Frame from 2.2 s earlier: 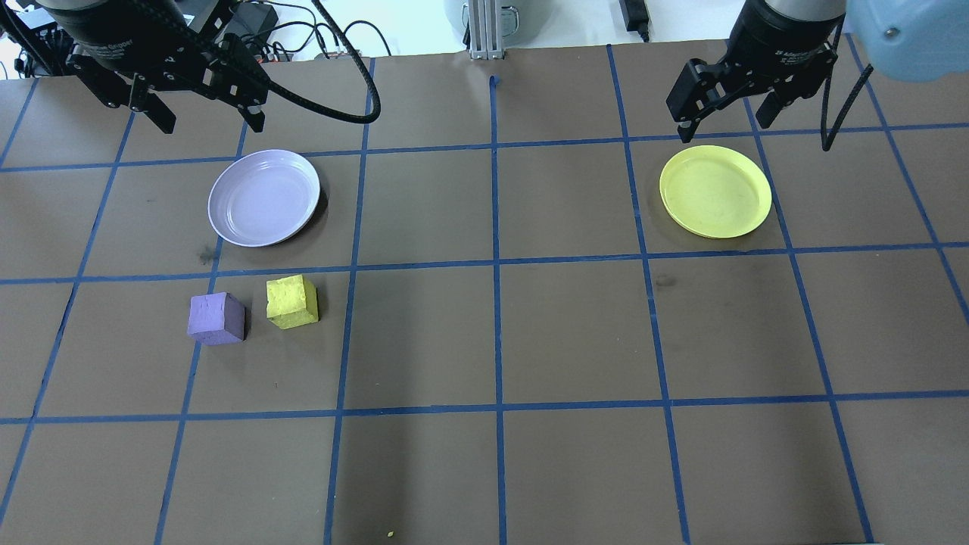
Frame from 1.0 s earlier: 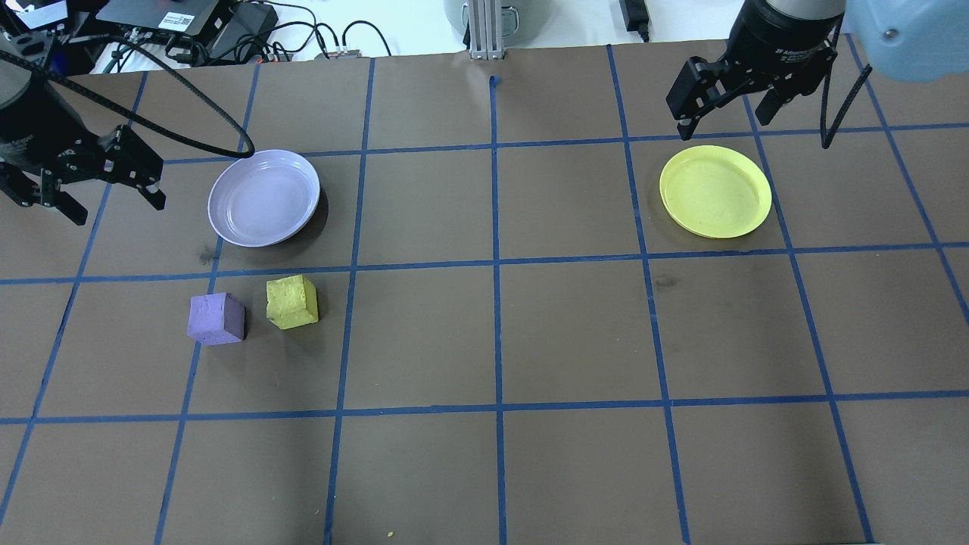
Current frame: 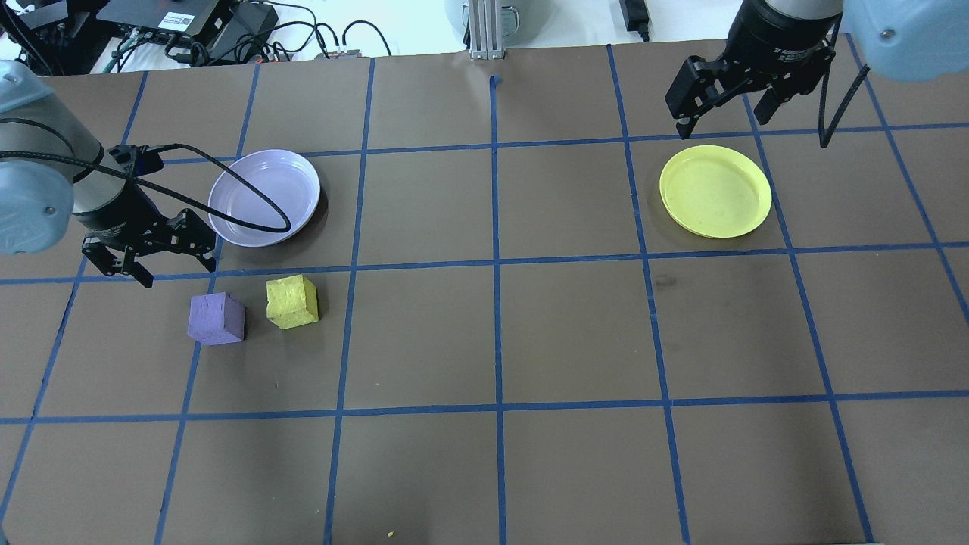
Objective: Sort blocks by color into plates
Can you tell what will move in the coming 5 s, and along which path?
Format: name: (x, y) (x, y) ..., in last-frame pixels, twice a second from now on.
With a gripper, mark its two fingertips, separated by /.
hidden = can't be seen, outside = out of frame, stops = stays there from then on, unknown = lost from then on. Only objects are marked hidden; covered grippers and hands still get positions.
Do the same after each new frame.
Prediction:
purple block: (216, 318) (216, 318) (216, 318) (214, 318) (209, 320) (204, 319) (191, 274) (209, 215) (238, 196) (248, 195) (253, 195)
robot's left gripper: (152, 283)/(211, 268) (168, 292)/(224, 277) (181, 303)/(235, 288) (197, 315)/(234, 305) (211, 318)/(216, 317) (211, 315)/(211, 315) (197, 282)/(197, 282) (213, 201)/(213, 201) (229, 191)/(261, 187) (226, 191)/(273, 185) (226, 164)/(278, 159)

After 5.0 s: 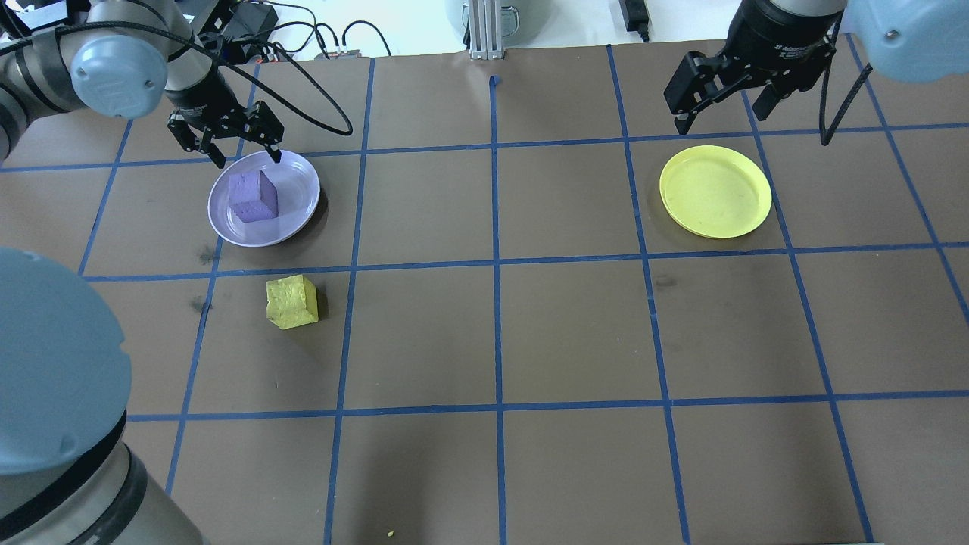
yellow block: (292, 301) (292, 301) (292, 301) (292, 301) (292, 301) (292, 301) (292, 301) (292, 301) (294, 301) (297, 291) (355, 279)
robot's left gripper: (226, 164)/(278, 159) (246, 207)/(300, 192) (258, 261)/(312, 243) (248, 283)/(303, 268) (243, 284)/(299, 270) (246, 282)/(302, 271) (250, 283)/(305, 276) (256, 295)/(308, 290) (291, 302)/(298, 301) (290, 295)/(294, 295) (335, 265)/(335, 265)

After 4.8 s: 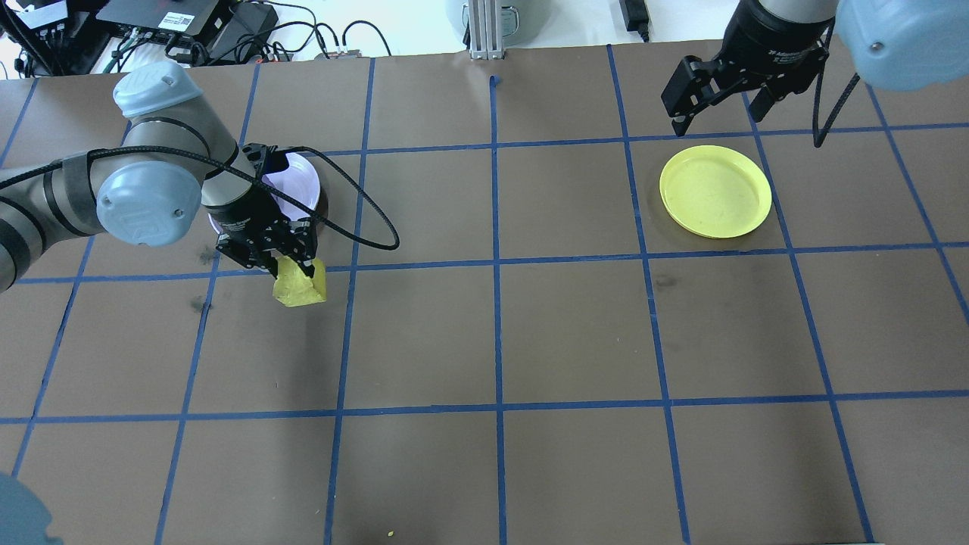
yellow block: (300, 280) (411, 277) (513, 286) (569, 292) (604, 293) (625, 298) stops
robot's left gripper: (295, 279)/(298, 278) (401, 264)/(401, 264) (519, 288)/(519, 288) (576, 285)/(576, 285) (614, 291)/(614, 291) (628, 296)/(628, 296) (605, 307)/(653, 290) (593, 298)/(650, 281) (591, 283)/(651, 271) (523, 281)/(581, 281) (349, 230)/(411, 232)
robot's right gripper: (680, 130)/(751, 117) (680, 130)/(751, 117) (680, 129)/(752, 116) (681, 129)/(753, 116) (682, 131)/(755, 118) (686, 131)/(758, 118) (688, 133)/(761, 120) (688, 140)/(759, 127) (688, 141)/(758, 125) (690, 149)/(755, 127) (676, 206)/(737, 186)

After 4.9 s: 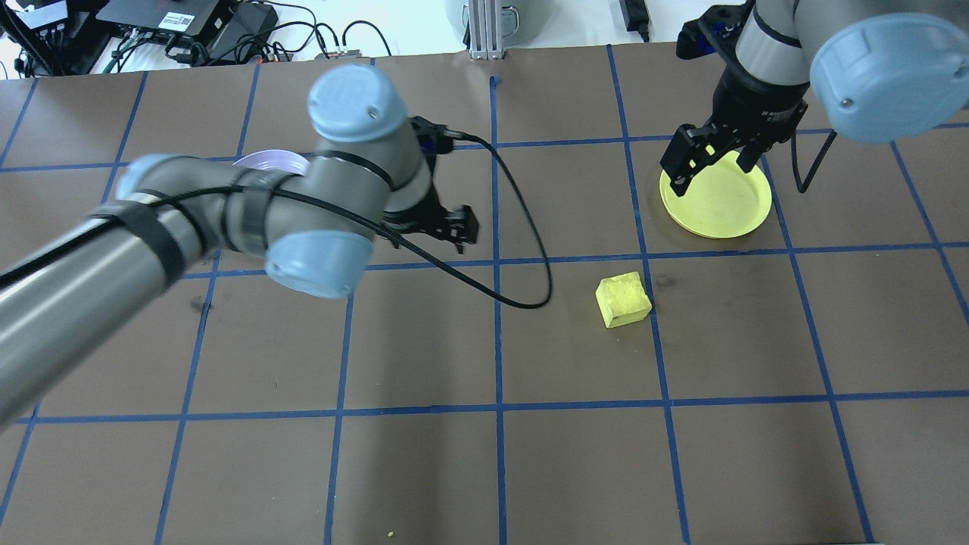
yellow block: (622, 300) (622, 300) (622, 300) (622, 300) (624, 300) (625, 298) (632, 288) (676, 227) (725, 161) (719, 150) (711, 165)
robot's left gripper: (403, 243)/(463, 248) (232, 163)/(310, 162) (216, 108)/(304, 104) (171, 92)/(269, 90) (150, 90)/(252, 89) (150, 95)/(252, 94) (152, 99)/(253, 99) (151, 106)/(253, 106) (151, 121)/(252, 120) stops
robot's right gripper: (679, 190)/(741, 169) (665, 243)/(725, 227) (642, 269)/(700, 257) (604, 283)/(659, 272) (598, 300)/(651, 288) (618, 306)/(626, 304) (630, 298)/(630, 298) (674, 224)/(674, 224) (720, 163)/(720, 163) (717, 153)/(718, 153) (691, 186)/(741, 172)

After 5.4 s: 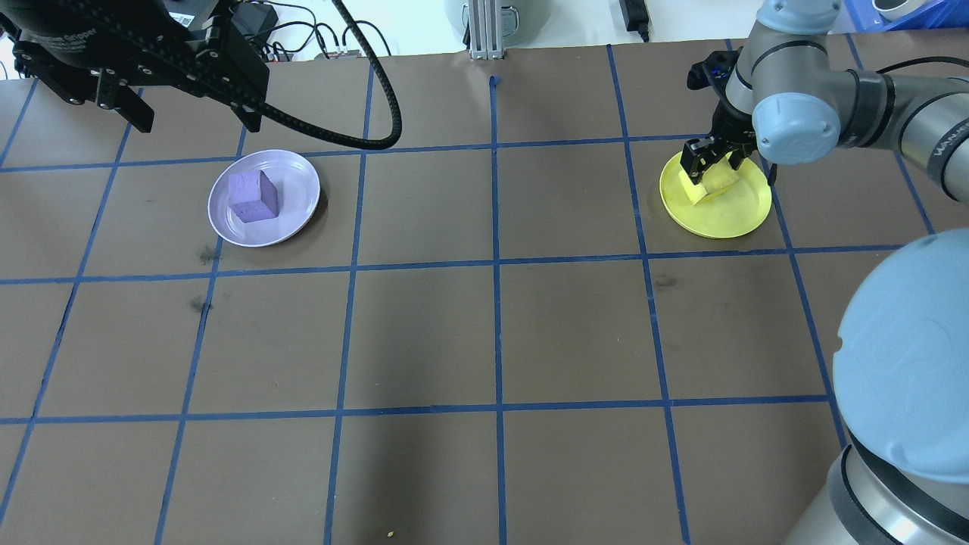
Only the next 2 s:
robot's right gripper: (691, 179)/(739, 162) (702, 148)/(755, 130) (717, 140)/(787, 135) (680, 159)/(763, 157) (669, 198)/(751, 192)

